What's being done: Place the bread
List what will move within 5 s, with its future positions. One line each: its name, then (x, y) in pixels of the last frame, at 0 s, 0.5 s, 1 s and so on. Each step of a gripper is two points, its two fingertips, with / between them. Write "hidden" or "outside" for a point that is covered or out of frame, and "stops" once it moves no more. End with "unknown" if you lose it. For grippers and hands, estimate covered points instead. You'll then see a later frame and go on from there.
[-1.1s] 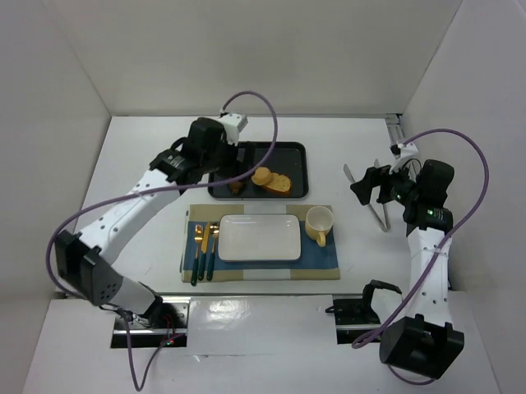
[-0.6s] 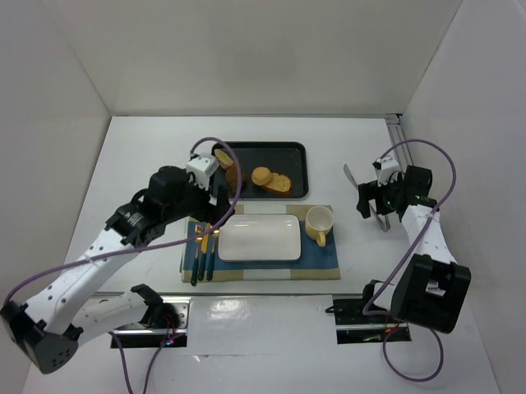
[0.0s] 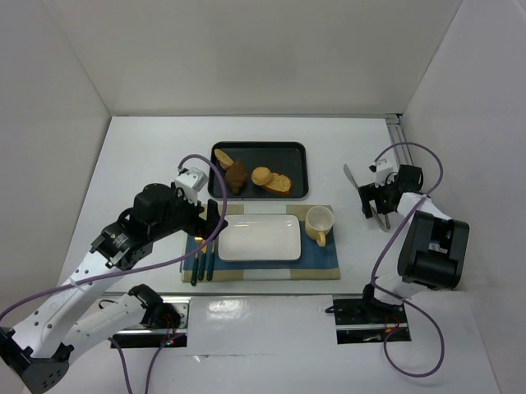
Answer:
metal tongs: (372, 195) (372, 193) (374, 177) (360, 158) (321, 154) (285, 156) (260, 158) (243, 164) (240, 171) (242, 169) (244, 166)
left gripper: (206, 236)/(225, 224) (206, 236)/(225, 224) (206, 236)/(225, 224) (206, 235)/(225, 224) (206, 234)/(225, 222) (204, 234)/(221, 220) (199, 233)/(213, 217) (196, 233)/(209, 216) stops
right gripper: (367, 217)/(384, 213) (370, 205)/(381, 201) (375, 187)/(383, 183) (363, 169)/(370, 165) (327, 167)/(333, 160) (293, 167)/(296, 158) (263, 166)/(266, 157) (244, 170)/(247, 160) (238, 176)/(242, 167) (239, 175)/(244, 166) (240, 171)/(246, 163)

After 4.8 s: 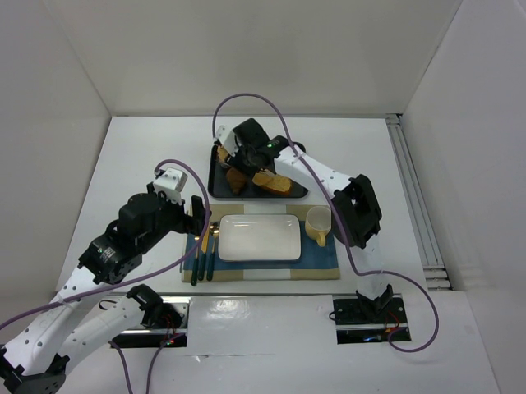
metal tongs: (246, 165) (241, 167) (240, 170) (241, 168) (259, 189) (287, 231) (294, 235) (307, 206) (347, 194) (372, 200) (370, 205)
oval baguette slice: (224, 156) (224, 157) hidden (218, 150) (228, 179) (244, 228) (253, 237) stops
left gripper: (196, 233)/(209, 215) (196, 233)/(209, 215) (196, 233)/(209, 215) (196, 233)/(209, 215) (196, 233)/(209, 215) (196, 233)/(209, 215) (196, 233)/(209, 215) (196, 233)/(209, 215) (198, 234)/(210, 216) (202, 234)/(217, 218) (212, 237)/(229, 223)
right gripper: (242, 171)/(247, 163) (238, 172)/(244, 164) (237, 175)/(242, 168) (240, 174)/(246, 167) (263, 196)/(267, 188) (293, 236)/(295, 227) (299, 241)/(300, 232) (316, 219)/(320, 210) (349, 210)/(359, 203) (369, 213)/(384, 209) (372, 215)/(391, 211)

